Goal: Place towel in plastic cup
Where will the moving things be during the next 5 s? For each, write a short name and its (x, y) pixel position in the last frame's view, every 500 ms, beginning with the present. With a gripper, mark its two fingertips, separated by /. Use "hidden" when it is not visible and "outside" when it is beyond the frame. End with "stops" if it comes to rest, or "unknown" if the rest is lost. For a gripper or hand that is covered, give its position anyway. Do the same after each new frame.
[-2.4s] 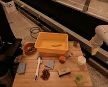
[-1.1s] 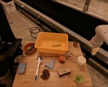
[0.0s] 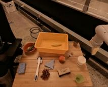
robot's right gripper: (93, 55)/(88, 45) (87, 53)/(81, 43) (79, 54)/(71, 44) (78, 53)/(71, 43) (69, 55)/(60, 46) (59, 60)/(50, 53) (58, 62)/(49, 55) (58, 64)/(49, 57) (56, 67)/(48, 60) (55, 68)/(47, 61) (52, 66)/(48, 63)

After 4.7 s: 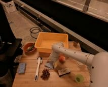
gray-blue towel: (50, 64) (52, 63) (53, 61) (55, 60) (65, 63) (73, 69) (73, 70) (75, 71) (78, 75) (78, 77) (78, 78)
robot's right gripper: (54, 68)/(47, 62) (51, 65)/(48, 64) (51, 63)/(49, 62) (57, 61)/(56, 60) (67, 63)/(66, 62) (77, 71)/(75, 69) (76, 71)/(75, 69) (78, 73)/(76, 71) (81, 77)/(79, 74) (80, 79)/(78, 77) (83, 83)/(76, 74)

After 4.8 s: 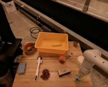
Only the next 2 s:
gray-blue towel: (78, 78) (78, 78) (78, 73) (81, 75) (82, 76)
robot's right gripper: (82, 82)/(77, 76) (85, 84)/(76, 72) (85, 84)/(76, 72) (87, 82)/(77, 70) (89, 81)/(79, 68)

